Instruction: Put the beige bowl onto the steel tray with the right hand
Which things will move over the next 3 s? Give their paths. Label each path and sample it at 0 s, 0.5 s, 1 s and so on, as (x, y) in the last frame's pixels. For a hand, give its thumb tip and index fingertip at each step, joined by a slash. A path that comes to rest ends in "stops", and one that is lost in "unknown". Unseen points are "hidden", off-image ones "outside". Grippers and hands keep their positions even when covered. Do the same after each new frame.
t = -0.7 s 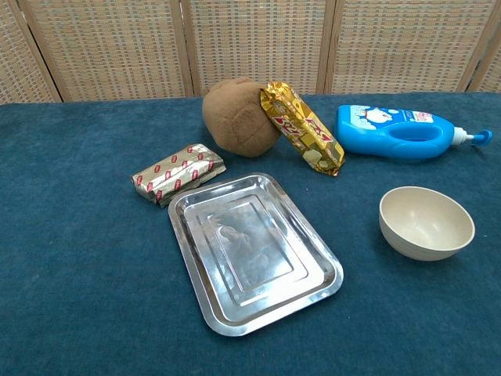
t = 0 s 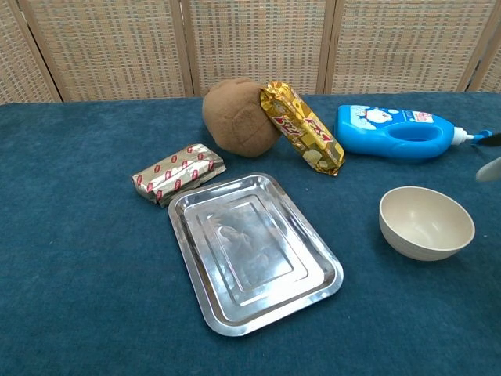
beige bowl: (427, 223) (427, 223) (408, 214) (314, 214) (223, 216) (221, 220) (221, 220)
five-fingered robot hand: (499, 239)/(478, 177) (463, 282)/(422, 237) (428, 253)/(422, 237) (340, 244)/(337, 234) (261, 239)/(240, 222) (301, 223)/(220, 165) (392, 181)/(326, 95)

